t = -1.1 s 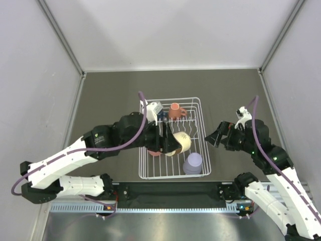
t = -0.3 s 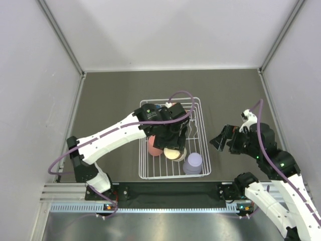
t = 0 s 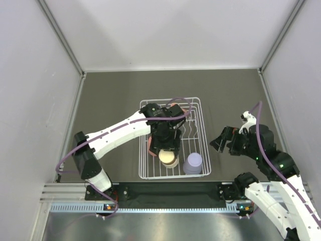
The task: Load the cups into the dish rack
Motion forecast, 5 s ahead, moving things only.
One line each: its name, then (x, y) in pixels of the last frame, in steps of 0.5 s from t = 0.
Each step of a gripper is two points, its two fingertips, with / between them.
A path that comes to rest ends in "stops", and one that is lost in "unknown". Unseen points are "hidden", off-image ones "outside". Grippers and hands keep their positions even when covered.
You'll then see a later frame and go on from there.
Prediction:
cream and brown cup: (169, 158) (159, 164) (155, 167) (154, 167) (152, 168) (152, 169) stops
robot's left gripper: (160, 156)/(175, 157) (151, 162)/(166, 164) (145, 165)/(159, 168) (144, 166)/(158, 169) (146, 165)/(160, 168) (146, 166)/(160, 168) (146, 164)/(160, 166) (147, 164)/(161, 166) stops

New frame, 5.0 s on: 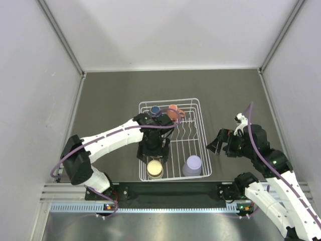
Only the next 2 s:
robot's left gripper: (146, 162)/(163, 164) (145, 151)/(163, 151) (133, 130)/(152, 129) (125, 123)/(142, 118) unknown

